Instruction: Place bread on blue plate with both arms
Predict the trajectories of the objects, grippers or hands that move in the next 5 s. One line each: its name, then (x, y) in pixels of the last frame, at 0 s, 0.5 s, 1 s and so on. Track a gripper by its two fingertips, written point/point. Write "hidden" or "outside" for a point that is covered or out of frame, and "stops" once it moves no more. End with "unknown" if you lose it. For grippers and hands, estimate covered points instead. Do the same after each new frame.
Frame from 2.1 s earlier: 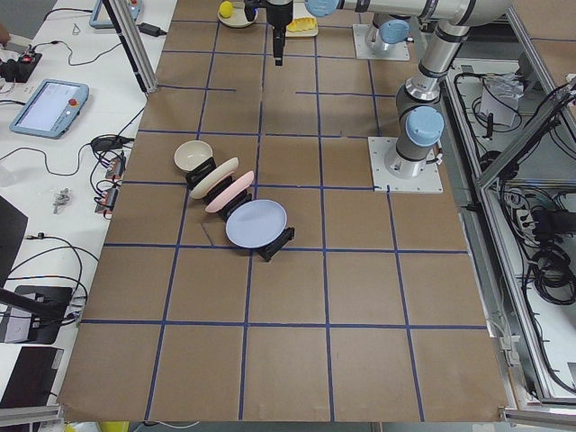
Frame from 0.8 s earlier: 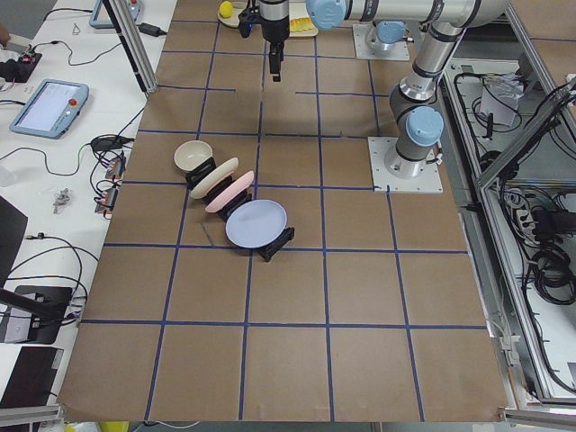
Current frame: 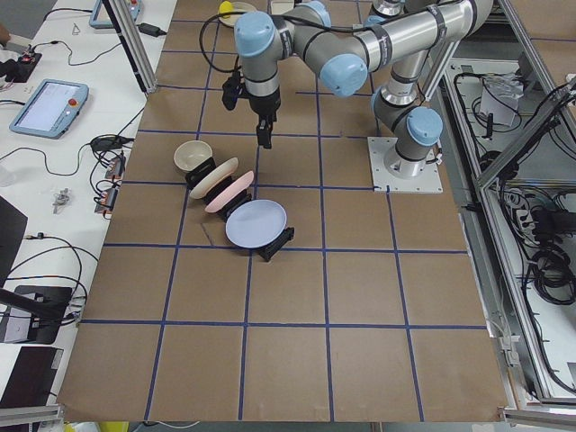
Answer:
blue plate: (256, 223) (256, 223) (256, 223) (256, 223) (256, 223) (256, 223) (257, 215) (264, 186) (273, 147) (277, 117) (274, 100)
robot's left gripper: (268, 148)/(273, 123) (255, 207)/(261, 178) (250, 243)/(256, 215) (247, 252)/(254, 225) (247, 251)/(252, 230) (250, 242)/(251, 240) (249, 237)/(250, 236) (256, 213)/(257, 211) (261, 161)/(262, 159) (250, 106)/(250, 104) (254, 83)/(255, 82)
robot's right gripper: (296, 9)/outside (296, 20)/(292, 10) (294, 24)/(290, 15) (298, 33)/(293, 24) (301, 35)/(296, 26) (302, 34)/(298, 28) (299, 24)/(299, 24) (295, 5)/(295, 5) outside outside outside

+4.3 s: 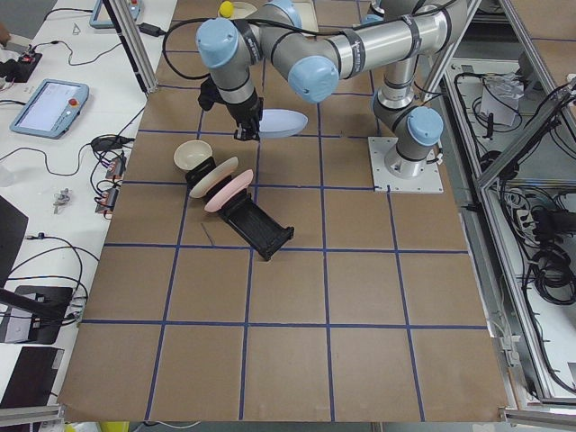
blue plate: (278, 123) (275, 107) (272, 90) (269, 74) (269, 82) stops
yellow bread loaf: hidden hidden hidden hidden (276, 4) (275, 18) (273, 45) (272, 63) (272, 71) (271, 77) (270, 80)
robot's left gripper: (252, 126)/(253, 124) (252, 87)/(253, 85) (257, 82)/(257, 81) (258, 83)/(259, 82) (259, 91)/(260, 86) (256, 91)/(262, 73) (265, 79)/(272, 64) (266, 77)/(272, 59) stops
robot's right gripper: outside outside outside outside (277, 10)/(277, 10) (273, 31)/(273, 31) (269, 65)/(269, 65) (269, 72)/(269, 72) (269, 80)/(269, 80) (268, 85)/(269, 81) (268, 86)/(268, 74)

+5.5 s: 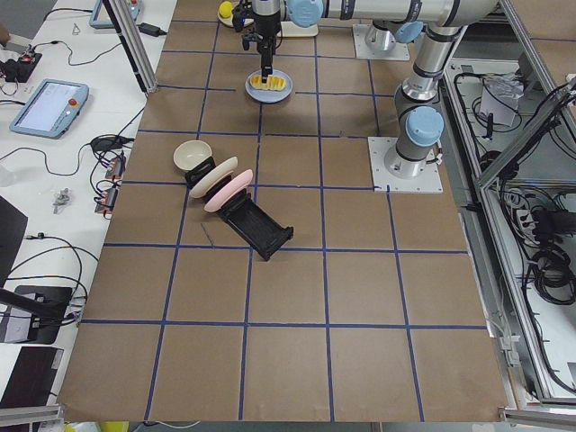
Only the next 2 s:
robot's right gripper: (263, 80)/(264, 68) (250, 48)/(251, 35) (248, 7)/outside outside outside

